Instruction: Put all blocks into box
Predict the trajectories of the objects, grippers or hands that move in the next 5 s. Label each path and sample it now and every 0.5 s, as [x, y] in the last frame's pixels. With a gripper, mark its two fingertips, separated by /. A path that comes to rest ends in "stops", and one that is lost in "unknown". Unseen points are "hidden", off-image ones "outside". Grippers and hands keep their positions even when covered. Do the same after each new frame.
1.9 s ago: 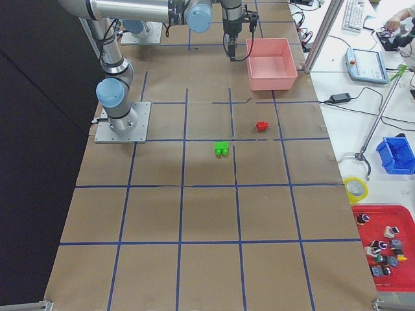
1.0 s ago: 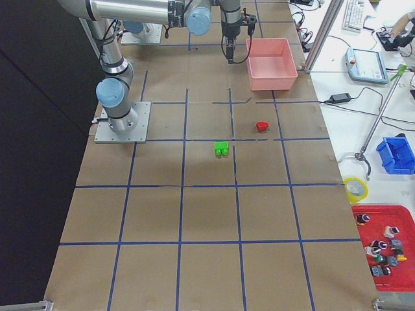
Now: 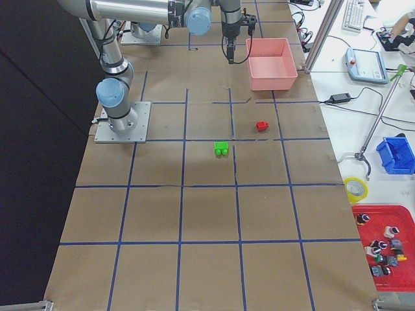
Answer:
robot's left gripper: outside outside outside outside outside/[199, 0] [210, 2]/[202, 7] [209, 6]/[201, 11] [207, 6]/[199, 10] [206, 8]/[198, 12] stops
robot's right gripper: [233, 50]/[231, 64] [234, 54]/[232, 67] [236, 79]/[235, 94] [228, 106]/[228, 121] [224, 117]/[225, 133] [225, 130]/[229, 145] [224, 138]/[227, 154] [220, 140]/[223, 155] [219, 142]/[221, 157] [219, 142]/[221, 157] [220, 145]/[221, 155]

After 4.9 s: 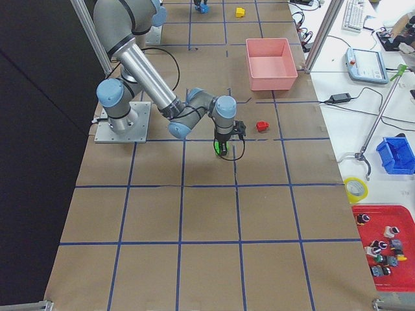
green block: [221, 148] [222, 146] [232, 131] [243, 113] [260, 84] hidden hidden hidden [260, 73] hidden hidden
blue block: [202, 8] [203, 6] hidden hidden hidden hidden [263, 3] hidden hidden hidden hidden
robot's left gripper: [206, 9]/[200, 12] [206, 8]/[201, 11] outside outside outside outside [265, 10]/[266, 14] [267, 20]/[270, 24] [267, 27]/[271, 32] [268, 38]/[273, 43] [269, 32]/[275, 40]
robot's right gripper: [220, 145]/[221, 155] [220, 144]/[222, 154] [228, 133]/[229, 143] [246, 104]/[246, 115] [260, 80]/[260, 91] [269, 59]/[269, 70] [264, 48]/[263, 59] [266, 41]/[266, 57] [271, 45]/[270, 62] [269, 64]/[270, 80] [265, 84]/[268, 98]

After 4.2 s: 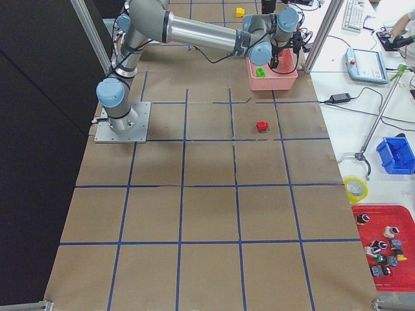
red block: [262, 126] [262, 126] [262, 126] [262, 126] [262, 126] [262, 126] [264, 123] [266, 120] [268, 117] [273, 95] hidden
robot's left gripper: [267, 31]/[272, 36] [268, 38]/[274, 45] [270, 24]/[275, 32] outside/[269, 6] outside outside outside outside outside [236, 4]/[248, 5] [234, 10]/[245, 11]
robot's right gripper: [271, 51]/[271, 68] [266, 73]/[268, 88] [265, 90]/[268, 104] [260, 105]/[264, 119] [255, 113]/[260, 127] [255, 117]/[261, 131] [258, 120]/[262, 133] [259, 124]/[261, 129] [265, 118]/[267, 123] [269, 99]/[270, 105] [272, 69]/[271, 75]

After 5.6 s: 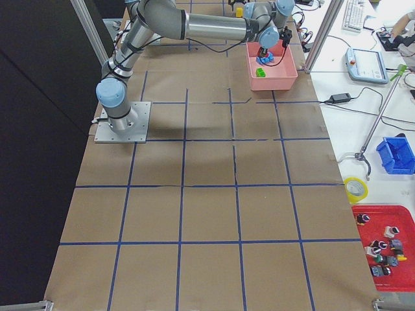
red block: hidden [272, 51] [268, 58] [265, 65] stops
yellow block: [240, 12] [240, 12] [240, 12] [241, 12] hidden hidden hidden hidden [263, 3] [269, 14] [270, 32]
robot's left gripper: [233, 12]/[245, 13] [235, 13]/[246, 13] [236, 14]/[246, 15] [238, 16]/[246, 16] [238, 15]/[246, 15] [241, 11]/[249, 10] [249, 4]/[257, 3] outside [261, 4]/[267, 7] [268, 16]/[272, 22] [271, 29]/[273, 35]
robot's right gripper: [261, 52]/[260, 58] [268, 49]/[267, 54] [272, 44]/[269, 56] [273, 47]/[273, 60] [263, 45]/[265, 57] [240, 43]/[242, 55] [229, 43]/[230, 55] [218, 40]/[220, 51] stops

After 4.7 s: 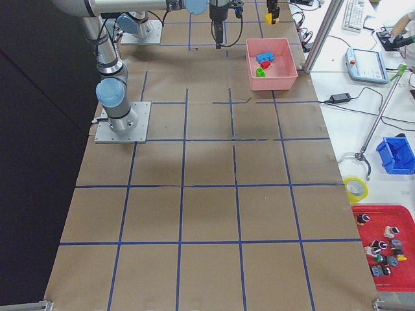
yellow block: [271, 19] [270, 42] [275, 54] [281, 64] [283, 69] stops
robot's left gripper: [271, 23]/[273, 29] [272, 31]/[274, 39] [273, 26]/[276, 36] [269, 3]/[274, 10] outside outside/[239, 2] outside outside stops

